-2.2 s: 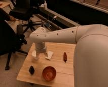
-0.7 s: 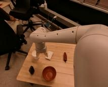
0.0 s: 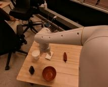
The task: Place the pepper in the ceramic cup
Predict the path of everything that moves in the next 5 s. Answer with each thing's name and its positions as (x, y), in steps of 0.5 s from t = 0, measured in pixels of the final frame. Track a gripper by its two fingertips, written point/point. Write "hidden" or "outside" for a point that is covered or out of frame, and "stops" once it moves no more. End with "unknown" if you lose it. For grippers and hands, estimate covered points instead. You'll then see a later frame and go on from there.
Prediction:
robot's right gripper: (42, 55)/(52, 55) (54, 55)/(64, 56) (61, 55)/(70, 57) (63, 56)/(72, 57) (63, 55)/(72, 56) (63, 54)/(72, 55) (63, 53)/(71, 53) (62, 53)/(70, 53) (63, 54)/(71, 54) (63, 54)/(71, 54) (62, 54)/(70, 54)

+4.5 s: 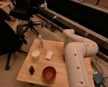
dark red pepper: (65, 57) hidden hidden hidden hidden hidden hidden (63, 51) (58, 46) (52, 43) (46, 43)
robot's right gripper: (63, 54)/(71, 54) (62, 54)/(70, 54) (62, 55)/(69, 55) (65, 55)/(67, 55) (66, 55)/(67, 55) (66, 55)/(67, 55) (66, 53)/(66, 53) (64, 47)/(65, 47) (59, 43)/(59, 43) (52, 39)/(53, 39) (46, 39)/(47, 38)

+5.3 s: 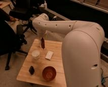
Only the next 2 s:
dark red pepper: (43, 43) (39, 45) (37, 47) (36, 47) (35, 47)
robot's right gripper: (43, 40)/(44, 39) (39, 42)/(40, 41) (37, 43)/(37, 43) (34, 44)/(36, 43) (30, 45)/(39, 42)

